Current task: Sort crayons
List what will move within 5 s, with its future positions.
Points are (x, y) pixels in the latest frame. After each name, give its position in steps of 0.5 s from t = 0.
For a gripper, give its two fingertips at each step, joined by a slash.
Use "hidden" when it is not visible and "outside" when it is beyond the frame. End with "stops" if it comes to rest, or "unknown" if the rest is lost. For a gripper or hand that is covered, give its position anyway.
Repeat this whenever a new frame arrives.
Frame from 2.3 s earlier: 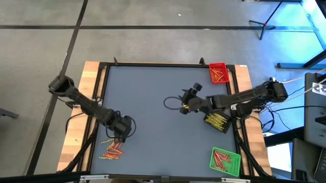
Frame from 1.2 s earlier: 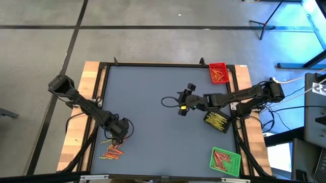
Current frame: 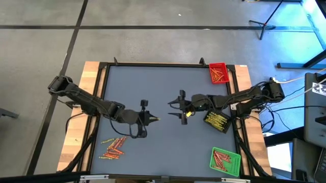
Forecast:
yellow crayon: (154, 118) (158, 113) (161, 113) (161, 113) hidden hidden hidden hidden hidden (216, 120) (216, 120)
robot's left gripper: (158, 118)/(158, 118) (164, 113)/(164, 114) (166, 112)/(166, 113) (163, 113)/(163, 116) (157, 113)/(157, 117) (157, 113)/(157, 117) (158, 110)/(158, 114) (157, 110)/(157, 115) (138, 124)/(137, 127) (115, 136)/(116, 139) (108, 139)/(109, 142)
robot's right gripper: (168, 113)/(168, 104) (165, 117)/(165, 108) (160, 117)/(160, 111) (163, 114)/(163, 113) (185, 117)/(185, 116) (213, 121)/(213, 120) (217, 123)/(219, 121) (199, 114)/(202, 110) (178, 106)/(180, 100) (171, 98)/(173, 93) (170, 97)/(171, 92)

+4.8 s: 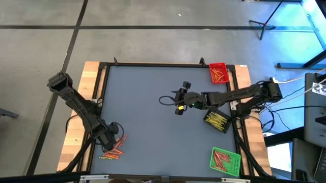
yellow crayon: hidden hidden hidden (133, 128) (142, 124) (152, 119) (155, 117) (156, 118) hidden hidden hidden
robot's left gripper: (107, 138)/(108, 141) (107, 139)/(108, 142) (107, 138)/(107, 138) (124, 129)/(124, 129) (145, 124)/(145, 124) (157, 117)/(157, 117) (159, 116)/(159, 116) (159, 119)/(159, 123) stops
robot's right gripper: (170, 97)/(172, 92) (170, 97)/(171, 92) (169, 98)/(171, 93) (168, 111)/(167, 105) (161, 122)/(159, 113) (159, 125)/(156, 114) (157, 120)/(157, 117) (162, 117)/(162, 117) (190, 118)/(190, 117) (213, 119)/(214, 118) (216, 121)/(217, 118)

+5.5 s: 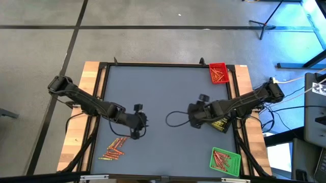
yellow crayon: (113, 144) (113, 144) (113, 144) (113, 144) hidden hidden hidden hidden (147, 119) (152, 120) (154, 123)
orange crayon: (123, 141) (123, 141) (123, 141) (123, 141) (123, 141) (128, 143) (133, 146) stops
robot's left gripper: (149, 122)/(149, 126) (123, 132)/(124, 135) (113, 140)/(115, 143) (114, 139)/(116, 142) (114, 138)/(115, 141) (113, 137)/(115, 140) (115, 136)/(115, 137) (133, 122)/(134, 122) (152, 115)/(152, 116) (157, 118)/(157, 119) (157, 124)/(157, 125)
robot's right gripper: (193, 113)/(195, 107) (168, 109)/(169, 103) (167, 104)/(167, 98) (166, 106)/(166, 100) (165, 106)/(166, 100) (165, 106)/(166, 100) (165, 106)/(166, 100) (165, 111)/(165, 105) (162, 114)/(162, 108) (158, 122)/(157, 112) (154, 128)/(153, 120)

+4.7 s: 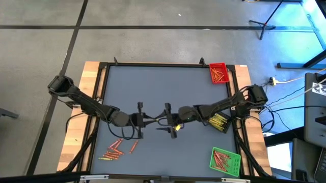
yellow crayon: (154, 120) (154, 124) (157, 122) (162, 118) hidden hidden hidden hidden hidden hidden hidden
robot's left gripper: (157, 119)/(157, 119) (157, 125)/(157, 125) (157, 125)/(157, 126) (154, 124)/(154, 129) (154, 123)/(154, 128) (154, 125)/(154, 130) (153, 126)/(153, 131) (134, 138)/(134, 142) (133, 142)/(134, 146) (135, 143)/(136, 147) (136, 143)/(136, 143)
robot's right gripper: (156, 128)/(155, 119) (153, 129)/(152, 121) (153, 125)/(153, 124) (167, 117)/(167, 116) (199, 115)/(199, 114) (215, 119)/(216, 118) (211, 119)/(214, 116) (182, 116)/(184, 110) (173, 117)/(175, 111) stops

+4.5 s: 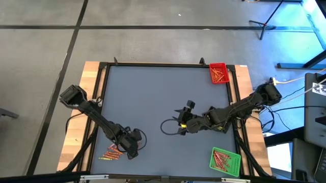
orange crayon: hidden (136, 145) (148, 139) (158, 139) (162, 137) (164, 133) (166, 130) hidden hidden hidden hidden
robot's left gripper: (135, 143)/(136, 147) (136, 143)/(136, 143) (149, 138)/(149, 139) (162, 138)/(162, 139) (165, 136)/(165, 137) (165, 137)/(165, 137) (161, 131)/(161, 136) (147, 121)/(148, 126) (147, 120)/(147, 124) (146, 124)/(146, 129) (146, 125)/(146, 130)
robot's right gripper: (173, 116)/(175, 111) (173, 117)/(175, 111) (172, 117)/(173, 112) (167, 131)/(167, 124) (162, 140)/(161, 131) (159, 136)/(159, 135) (161, 129)/(161, 128) (180, 103)/(180, 102) (198, 79)/(199, 79) (206, 73)/(207, 72) (210, 73)/(211, 73)

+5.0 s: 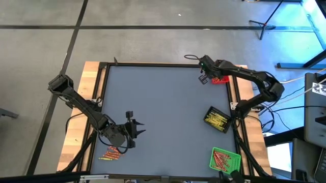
robot's left gripper: (146, 125)/(146, 130) (146, 125)/(146, 130) (146, 125)/(146, 130) (146, 124)/(146, 129) (145, 134)/(144, 138) (128, 142)/(128, 147) (118, 140)/(119, 144) (122, 138)/(124, 141) (123, 138)/(125, 142) (125, 139)/(125, 140) (129, 137)/(129, 137)
robot's right gripper: (210, 73)/(211, 73) (215, 75)/(216, 74) (214, 76)/(218, 73) (198, 72)/(202, 69) (177, 91)/(180, 86) (169, 112)/(170, 105) (167, 117)/(167, 110) stops

